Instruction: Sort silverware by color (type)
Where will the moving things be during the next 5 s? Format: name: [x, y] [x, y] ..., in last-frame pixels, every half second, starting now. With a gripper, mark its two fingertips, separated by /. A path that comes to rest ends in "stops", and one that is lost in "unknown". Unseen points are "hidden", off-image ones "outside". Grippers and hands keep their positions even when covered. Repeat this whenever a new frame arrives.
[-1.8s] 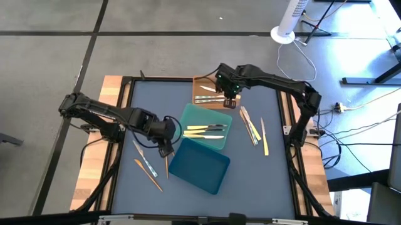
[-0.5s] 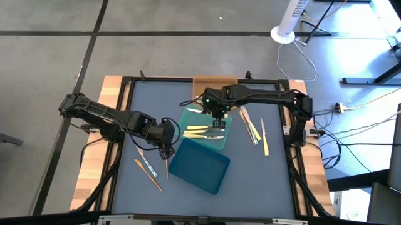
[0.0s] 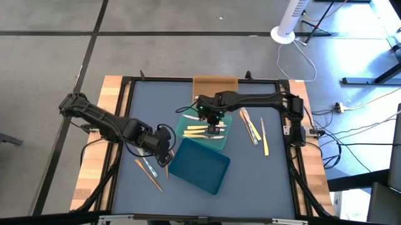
robot's left gripper: [164, 151]/[167, 155] [163, 153]/[166, 158] [163, 153]/[166, 158] [163, 153]/[166, 158] [163, 153]/[168, 157] [160, 153]/[165, 155] [161, 151]/[166, 153] [164, 152]/[169, 154] [163, 157]/[168, 158] [166, 164]/[171, 165] [164, 163]/[170, 164]
robot's right gripper: [209, 122]/[210, 121] [211, 126]/[211, 125] [209, 126]/[209, 125] [209, 127]/[209, 125] [208, 128]/[209, 123] [207, 123]/[208, 119] [215, 118]/[215, 113] [220, 115]/[220, 109] stops

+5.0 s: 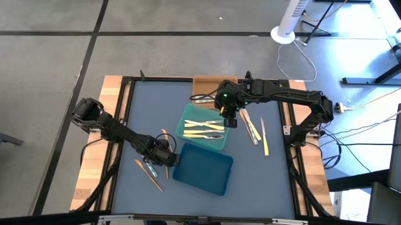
robot's left gripper: [164, 163]/[170, 164] [165, 163]/[168, 164] [166, 163]/[166, 163] [166, 162]/[166, 162] [165, 161]/[166, 161] [165, 160]/[165, 160] [163, 158]/[163, 158] [165, 156]/[165, 156] stops
robot's right gripper: [220, 115]/[220, 109] [220, 115]/[220, 109] [226, 115]/[226, 109] [235, 119]/[236, 114] [237, 123]/[238, 118] stops

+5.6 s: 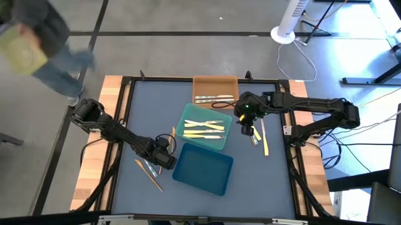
copper knife: [165, 154] [165, 154] [164, 154] [163, 152] [163, 146] [171, 137] [184, 139] [193, 152] [199, 167] [199, 168] [202, 163]
robot's left gripper: [163, 158]/[166, 160] [161, 157]/[164, 158] [162, 157]/[163, 157] [161, 156]/[162, 156] [160, 153]/[161, 153] [168, 142]/[169, 142] [187, 140]/[187, 141] [198, 154]/[198, 154] [199, 168]/[199, 169] [196, 168]/[196, 168] [196, 163]/[196, 163]

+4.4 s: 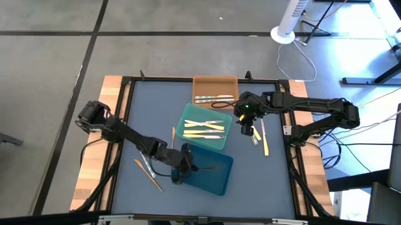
copper knife: [199, 169] [202, 163] [204, 162] [202, 167] stops
robot's left gripper: [197, 169]/[197, 170] [195, 164]/[195, 165] [196, 163]/[196, 164] [194, 167]/[194, 167] [196, 166]/[196, 168] [197, 165]/[196, 169] [198, 163]/[197, 168] [199, 162]/[199, 167] [201, 158]/[200, 164] [202, 145]/[201, 151] [203, 139]/[202, 145]
robot's right gripper: [236, 122]/[237, 117] [236, 122]/[237, 117] [236, 122]/[237, 117] [236, 122]/[237, 117] [236, 122]/[237, 117] [236, 122]/[237, 117] [237, 123]/[238, 118] [248, 120]/[249, 115] [252, 121]/[254, 116] [252, 126]/[254, 122] [253, 130]/[255, 126]

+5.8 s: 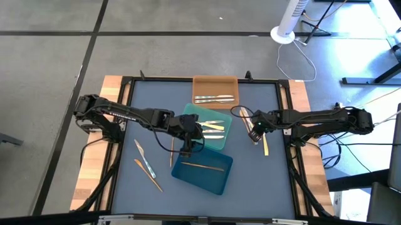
yellow-handled knife: [251, 123] [253, 122] [253, 122] [251, 122] [251, 122] [252, 122] [255, 120] [257, 115] [235, 109] [218, 111] [205, 120]
robot's left gripper: [204, 138]/[202, 144] [204, 138]/[202, 144] [204, 138]/[203, 144] [204, 138]/[203, 144] [204, 139]/[203, 144] [204, 138]/[202, 144] [199, 135]/[198, 141] [188, 131]/[188, 137] [184, 132]/[184, 138] stops
robot's right gripper: [253, 129]/[256, 126] [254, 130]/[257, 127] [254, 131]/[257, 128] [255, 130]/[256, 129] [255, 130]/[256, 129] [257, 129]/[258, 128] [262, 126]/[263, 125] [263, 119]/[264, 118] [247, 113]/[248, 112] [225, 116]/[225, 114] [214, 123]/[214, 122]

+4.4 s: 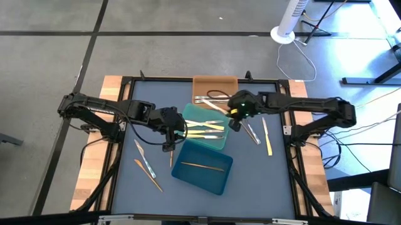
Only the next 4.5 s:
yellow-handled knife: [221, 109] [206, 119] [204, 125] stops
robot's left gripper: [184, 132]/[184, 138] [184, 132]/[184, 138] [184, 132]/[184, 138] [184, 132]/[184, 138] [182, 133]/[182, 138] [169, 143]/[172, 147] [162, 154]/[167, 155] [155, 164]/[160, 164] [152, 170]/[158, 170] [149, 170]/[154, 169]
robot's right gripper: [227, 114]/[228, 113] [214, 122]/[214, 121] [214, 128]/[214, 126] [213, 128]/[213, 127] stops

